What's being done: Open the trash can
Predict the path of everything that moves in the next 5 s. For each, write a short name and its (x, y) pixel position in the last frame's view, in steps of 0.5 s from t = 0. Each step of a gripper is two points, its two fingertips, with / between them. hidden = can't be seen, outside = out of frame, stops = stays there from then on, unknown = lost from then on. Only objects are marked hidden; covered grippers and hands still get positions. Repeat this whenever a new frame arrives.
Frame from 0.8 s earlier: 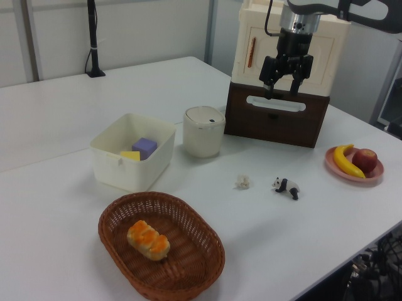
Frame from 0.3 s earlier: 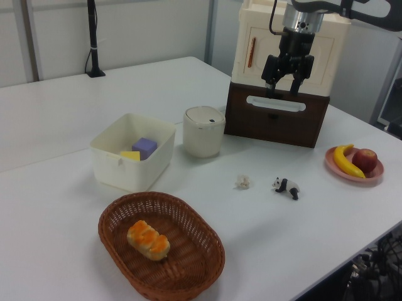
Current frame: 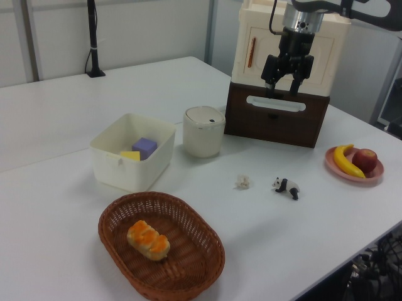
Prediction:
gripper: (292, 95)/(269, 97) (287, 98)/(271, 100) (268, 93)/(268, 93) (235, 97)/(235, 98) (222, 100)/(222, 100) (215, 110)/(214, 110) (213, 112)/(213, 112) (213, 117)/(213, 117) stops

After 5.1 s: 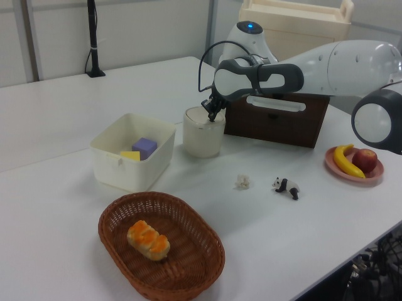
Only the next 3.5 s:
small white trash can: (203, 132) (203, 132) (203, 132) (203, 132) (203, 126) stops
gripper: (212, 118)/(211, 118) (212, 118)/(212, 118) (213, 119)/(213, 119) (213, 114)/(212, 114) (230, 93)/(226, 94) (254, 90)/(233, 96) (283, 83)/(257, 86) (287, 83)/(260, 85)

